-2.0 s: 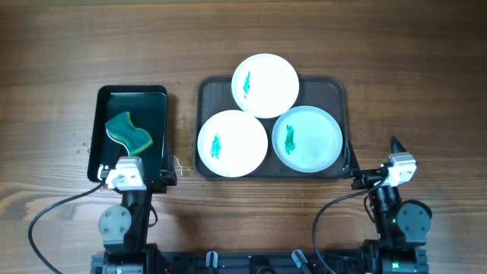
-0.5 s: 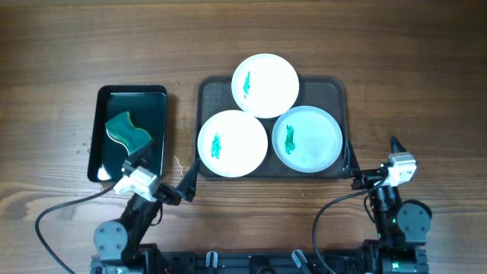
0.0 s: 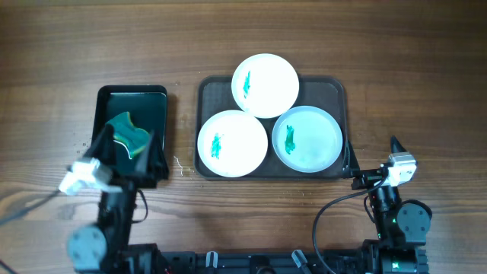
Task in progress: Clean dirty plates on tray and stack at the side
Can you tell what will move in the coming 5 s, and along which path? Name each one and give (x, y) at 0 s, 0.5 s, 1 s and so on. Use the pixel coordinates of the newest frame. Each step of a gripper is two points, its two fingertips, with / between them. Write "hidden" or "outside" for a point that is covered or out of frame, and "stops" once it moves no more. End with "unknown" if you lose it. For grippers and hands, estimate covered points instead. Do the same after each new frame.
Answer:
green and yellow sponge: (129, 134) (129, 134) (129, 134) (130, 135) (131, 136) (131, 136) (131, 137) (131, 137) (173, 115) (239, 137) (240, 138)
robot's left gripper: (110, 125)/(152, 131) (95, 131)/(127, 102) (115, 151)/(136, 120) (116, 140)/(133, 110) (125, 139)/(134, 124) (123, 137)/(127, 131) (129, 131)/(129, 131) (122, 129)/(122, 129) (135, 105)/(135, 105) (251, 143)/(252, 143) (245, 128)/(245, 128)

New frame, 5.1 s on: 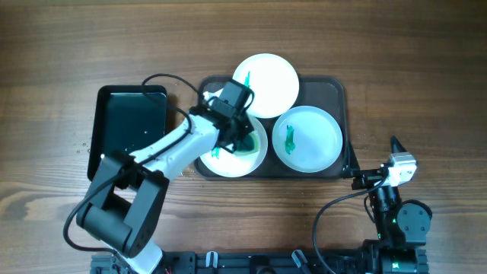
green and yellow sponge: (240, 139) (233, 140) (231, 140) stops
robot's left gripper: (241, 130)/(241, 130) (219, 136)/(248, 123) (211, 118)/(243, 101) (211, 119)/(243, 101) (199, 124)/(229, 104) (166, 137)/(192, 111) (165, 139)/(192, 112) (189, 131)/(209, 118) (225, 144)/(246, 139) (230, 143)/(235, 142) (226, 143)/(234, 142)
robot's right gripper: (350, 141)/(391, 137) (349, 141)/(391, 136) (412, 195)/(448, 155) (339, 65)/(370, 70) (256, 105)/(292, 105) (256, 118)/(271, 115) (251, 134)/(266, 130) (261, 138)/(268, 137) (259, 135)/(264, 134) stops

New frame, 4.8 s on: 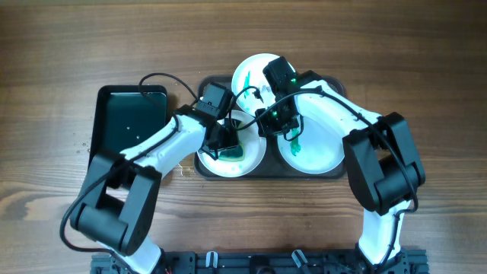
green and yellow sponge: (229, 141) (227, 141) (213, 140) (222, 141) (215, 144) (210, 132) (207, 134) (204, 139) (206, 135) (209, 129) (213, 126)
white plate: (231, 143) (230, 144) (227, 143) (227, 143) (226, 143) (225, 141) (224, 140) (223, 139) (226, 137) (230, 134) (234, 132)
robot's left gripper: (223, 145)/(235, 143) (229, 144)/(229, 144) (211, 144)/(211, 144) (226, 139)/(226, 139) (211, 147)/(211, 147) (204, 131)/(204, 131) (216, 146)/(216, 146) (195, 142)/(195, 142) (205, 126)/(205, 126) (181, 119)/(181, 119) (213, 129)/(214, 129)
robot's right gripper: (259, 135)/(264, 134) (261, 134)/(264, 133) (259, 134)/(262, 134) (259, 134)/(260, 134) (259, 134)/(259, 134) (258, 134)/(258, 134) (258, 134)/(258, 134) (257, 134)/(258, 134) (257, 134)/(258, 134) (259, 133)/(260, 133) (265, 127)/(265, 127)

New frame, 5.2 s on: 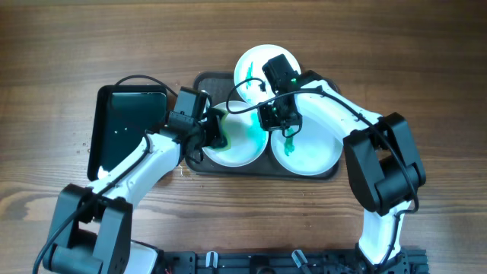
green and yellow sponge: (216, 129) (215, 134) (210, 134) (210, 131) (212, 129) (206, 117) (206, 102) (207, 111) (208, 119) (211, 130) (211, 143)
robot's left gripper: (217, 131)/(217, 131) (218, 131)/(218, 131) (205, 135)/(205, 135) (199, 123)/(199, 123) (216, 129)/(216, 129) (199, 117)/(199, 117) (213, 100)/(213, 100) (209, 121)/(209, 121) (208, 124)/(209, 124) (216, 138)/(216, 138) (210, 153)/(211, 153)
robot's right gripper: (264, 126)/(268, 126) (255, 127)/(267, 126) (260, 128)/(261, 128) (259, 129)/(259, 129) (259, 128)/(259, 128) (259, 128)/(259, 128) (259, 128)/(259, 128) (259, 128)/(259, 128) (260, 128)/(260, 128) (255, 130)/(264, 127) (259, 129)/(259, 129)

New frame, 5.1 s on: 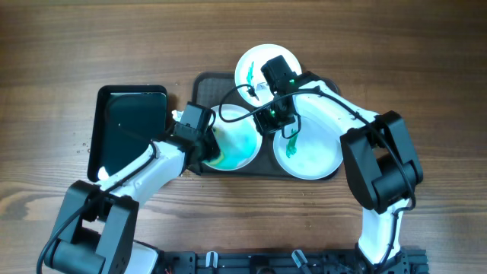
green and yellow sponge: (211, 146) (198, 113) (177, 112) (148, 135) stops
white plate: (229, 137) (228, 136) (228, 138) (229, 136) (229, 137) (229, 137) (236, 121) (243, 101) (249, 81) (250, 75) (241, 89)
robot's left gripper: (207, 149)/(207, 149) (186, 112)/(186, 112) (173, 101)/(173, 101) (140, 135)/(140, 135) stops
robot's right gripper: (258, 129)/(258, 129) (258, 130)/(258, 129) (257, 126)/(257, 126) (257, 121)/(257, 121) (252, 127)/(264, 121) (257, 126)/(258, 126) (264, 114)/(264, 114) (280, 81)/(280, 81) (255, 64)/(255, 64) (259, 51)/(259, 50) (251, 69)/(251, 69)

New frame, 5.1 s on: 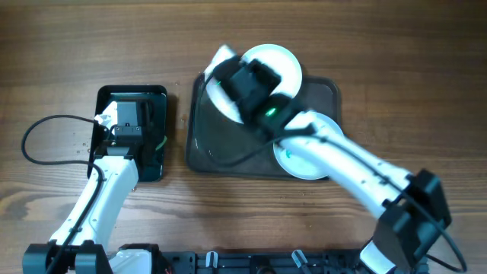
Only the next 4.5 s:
green and yellow sponge: (149, 135) (150, 135) (150, 135) (150, 135) (150, 134) (150, 133) (150, 132) (150, 130) (145, 130) (140, 130)
white plate: (239, 91) (307, 48) (378, 48) (373, 71) stops
white plate: (268, 76) (268, 76) (268, 76) (268, 76) (268, 76) (268, 76) (255, 93) (241, 110) (233, 116) (224, 121)
robot's left gripper: (143, 134)/(144, 134) (145, 135)/(145, 135) (145, 135)/(145, 135) (145, 134)/(145, 134) (144, 133)/(145, 133) (145, 133)/(145, 133) (145, 132)/(145, 132) (145, 129)/(145, 129) (145, 129)/(145, 129) (134, 126)/(134, 126)
robot's right gripper: (255, 65)/(255, 65) (342, 51)/(342, 51) (406, 68)/(406, 68) (402, 82)/(408, 88) (348, 38)/(373, 47) (284, 67)/(311, 62) (285, 75)/(294, 73) (270, 99)/(271, 99) (256, 116)/(261, 115) (252, 122)/(252, 122)

